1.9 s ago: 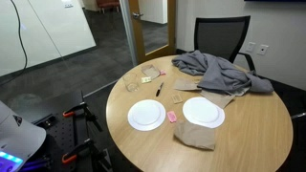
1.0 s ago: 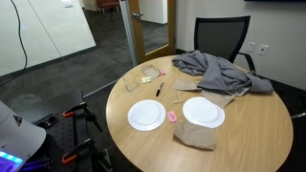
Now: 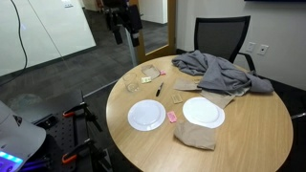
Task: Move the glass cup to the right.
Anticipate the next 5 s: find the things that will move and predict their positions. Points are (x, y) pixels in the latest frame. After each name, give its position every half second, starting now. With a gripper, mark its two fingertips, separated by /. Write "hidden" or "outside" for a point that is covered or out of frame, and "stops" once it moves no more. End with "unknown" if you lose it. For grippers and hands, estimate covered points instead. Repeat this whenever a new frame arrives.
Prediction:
gripper: (137, 46)/(121, 44) (128, 58)/(114, 53) (125, 62)/(113, 57) (125, 67)/(114, 61) (129, 76)/(120, 70) (135, 80)/(127, 74) (141, 81)/(132, 76) (141, 82)/(133, 77) (141, 82)/(133, 77) (140, 82)/(134, 78) (138, 82)/(136, 81)

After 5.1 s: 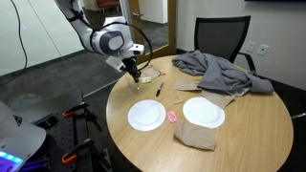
clear glass cup: (134, 82) (134, 81) (143, 70) (158, 60) (175, 59) (185, 70) (195, 81) (197, 94) (197, 102) (196, 109) (191, 121)
gripper: (138, 81)/(137, 81) (138, 80)/(137, 80) (146, 70)/(145, 69) (162, 58)/(162, 57) (182, 57)/(182, 57) (194, 67)/(193, 67) (199, 83)/(199, 82) (201, 100)/(201, 99) (199, 106)/(199, 105) (199, 112)/(199, 111) (193, 129)/(193, 128)

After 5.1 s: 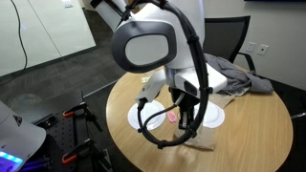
clear glass cup: (190, 125) (179, 136) (170, 144) (169, 142) (166, 141) stops
gripper: (190, 133)/(190, 132) (176, 144)/(176, 143) (166, 152)/(166, 151) (164, 150)/(165, 149) (161, 149)/(162, 147) (159, 149)/(160, 148) (162, 148)/(163, 146) (163, 149)/(171, 133) (161, 141)/(170, 116) (160, 107)/(162, 87) (153, 80)/(151, 65)

